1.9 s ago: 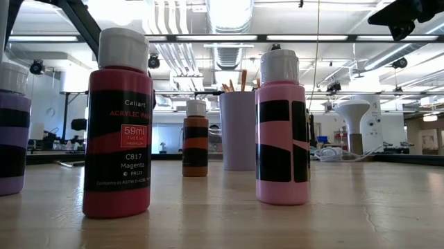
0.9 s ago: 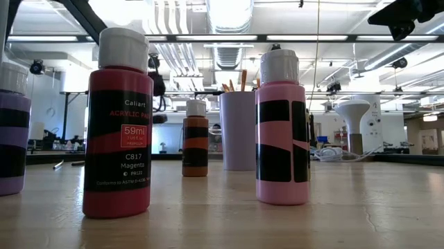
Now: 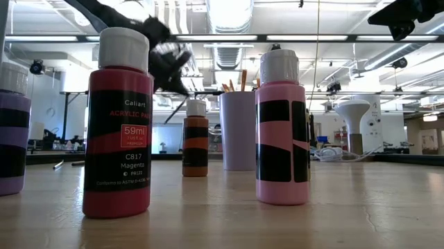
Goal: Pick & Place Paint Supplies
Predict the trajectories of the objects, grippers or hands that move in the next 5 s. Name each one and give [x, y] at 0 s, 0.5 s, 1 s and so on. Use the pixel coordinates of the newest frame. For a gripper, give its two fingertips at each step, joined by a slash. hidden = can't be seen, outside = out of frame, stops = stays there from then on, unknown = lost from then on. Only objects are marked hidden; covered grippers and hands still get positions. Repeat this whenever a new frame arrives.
thin black paintbrush: [180, 107] [215, 43] [241, 25] [255, 40] [240, 70] [243, 93] [242, 109] [240, 121] stops
robot's left gripper: [192, 92]/[192, 92] [226, 2]/[226, 2] outside outside [245, 35]/[245, 35] [252, 63]/[252, 63] [253, 77]/[253, 77] [248, 75]/[248, 70] [219, 31]/[218, 23] [149, 60]/[156, 59] [128, 106]/[136, 107]

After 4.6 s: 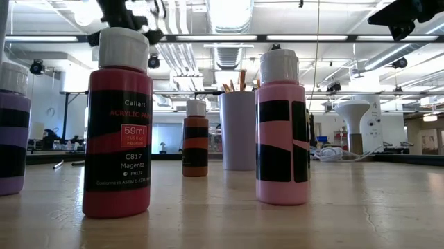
black paintbrush with silver ferrule: [90, 163] [90, 163] [90, 163] [90, 163] [90, 163] [89, 163] [86, 163] [83, 163] [110, 145] [173, 102] [214, 40]
robot's left gripper: [139, 69]/[147, 69] [122, 113]/[130, 115] [102, 140]/[110, 144] [102, 155]/[111, 159] [101, 162]/[110, 165] [97, 169]/[106, 172] [101, 172]/[105, 173] [105, 171]/[106, 171] [132, 147]/[133, 147] [186, 86]/[186, 86] [219, 16]/[219, 15]

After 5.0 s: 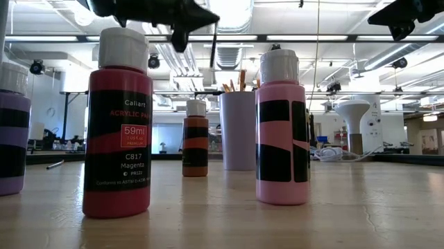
black paintbrush with silver ferrule: [214, 40] [237, 44] [243, 80] [244, 104] [243, 118] [243, 125] stops
robot's left gripper: [219, 16]/[219, 15] [241, 14]/[241, 14] [255, 52]/[255, 51] [254, 77]/[254, 77] [254, 72]/[254, 72] [253, 78]/[253, 76] [251, 24]/[251, 21] [160, 39]/[163, 39] [123, 78]/[131, 80] [76, 113]/[87, 119] [72, 134]/[84, 139]

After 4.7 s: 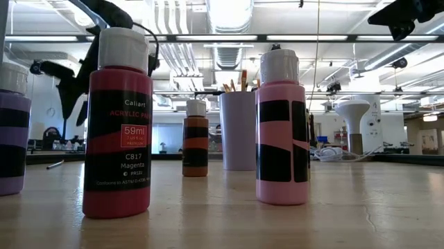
slender dark paintbrush: [55, 165] [55, 165] [55, 165] [56, 165] [56, 165] [54, 164] [48, 159] hidden hidden hidden [215, 38]
robot's left gripper: [72, 123]/[84, 129] [73, 142]/[86, 146] [62, 152]/[75, 157] [61, 162]/[75, 165] [66, 162]/[75, 165] [64, 173]/[66, 174] [81, 167]/[81, 167] [119, 151]/[119, 151] [156, 122]/[156, 122] [202, 80]/[202, 79] [236, 9]/[236, 9]

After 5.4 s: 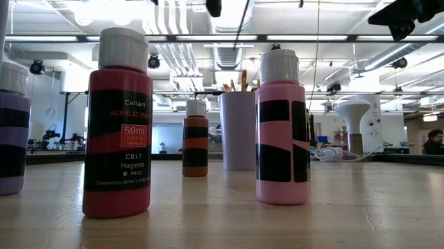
slender dark paintbrush: [243, 15] [244, 31] [240, 43] [241, 67] [243, 93] [242, 118] [240, 123] stops
robot's left gripper: outside outside outside [258, 40]/[258, 40] [259, 57]/[259, 57] [257, 81]/[257, 81] [264, 71]/[265, 67] [249, 25]/[250, 18] outside [157, 23]/[162, 16] [134, 50]/[140, 43]

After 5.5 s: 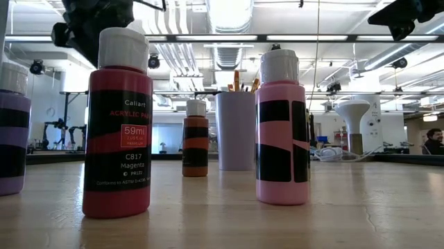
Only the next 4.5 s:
robot's left gripper: [110, 76]/[118, 70] [103, 89]/[112, 84] [107, 91]/[116, 85] [111, 90]/[125, 82] [117, 91]/[131, 83] [120, 98]/[133, 91] [123, 96]/[133, 90] [125, 94]/[131, 91] [130, 86]/[136, 82] [160, 52]/[166, 46]

